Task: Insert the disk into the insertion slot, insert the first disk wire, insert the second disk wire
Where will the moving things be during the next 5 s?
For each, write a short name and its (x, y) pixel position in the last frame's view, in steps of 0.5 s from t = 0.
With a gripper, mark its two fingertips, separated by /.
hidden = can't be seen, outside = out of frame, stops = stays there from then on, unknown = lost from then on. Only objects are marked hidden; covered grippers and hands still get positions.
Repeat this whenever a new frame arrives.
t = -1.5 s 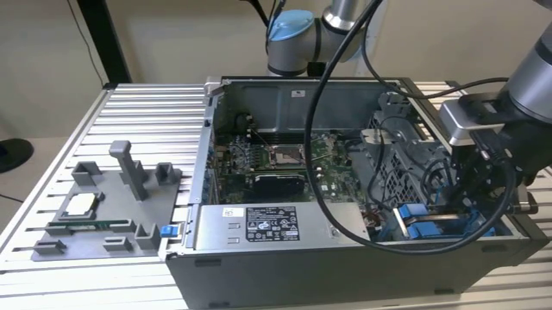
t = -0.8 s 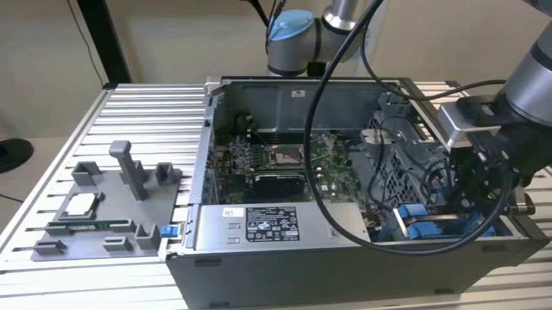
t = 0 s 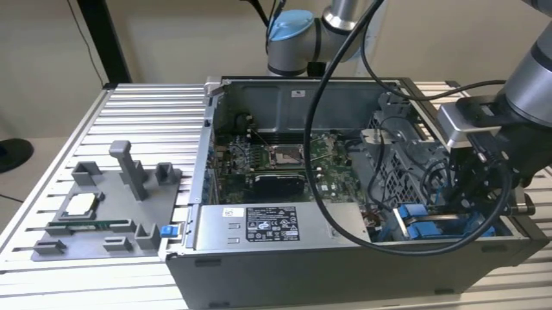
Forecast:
gripper: (454, 202)/(454, 202) (454, 202)/(454, 202) (444, 173)/(474, 226) (447, 168)/(477, 222) (452, 160)/(484, 214) (456, 157)/(488, 211) (464, 156)/(498, 210) (473, 154)/(507, 208) (477, 153)/(512, 207) stops

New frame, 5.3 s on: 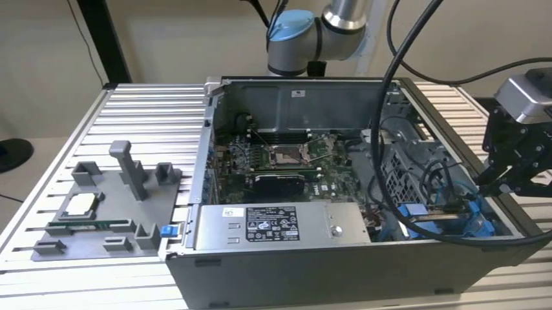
long black disk wire: (423, 166) (423, 166) (423, 166) (423, 166) (421, 165) (419, 163) (418, 161) (415, 159) stops
gripper: (474, 155)/(513, 209) (473, 155)/(513, 209) (483, 185)/(483, 185) (482, 181)/(482, 181) (480, 172)/(480, 172) (472, 167)/(472, 167) (461, 166)/(461, 166) (448, 167)/(448, 167) (442, 167)/(442, 167) (440, 169)/(440, 169) (439, 171)/(439, 171)

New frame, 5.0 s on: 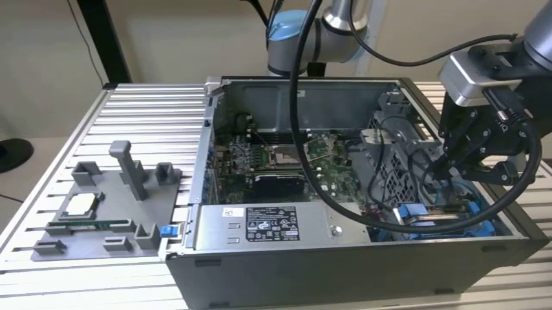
gripper: (439, 171)/(439, 171) (439, 171)/(439, 171) (439, 171)/(439, 171) (438, 171)/(438, 171) (436, 171)/(436, 171) (436, 171)/(436, 171) (435, 174)/(435, 174) (435, 179)/(435, 179) (437, 182)/(437, 182) (440, 185)/(440, 185) (443, 190)/(443, 190)

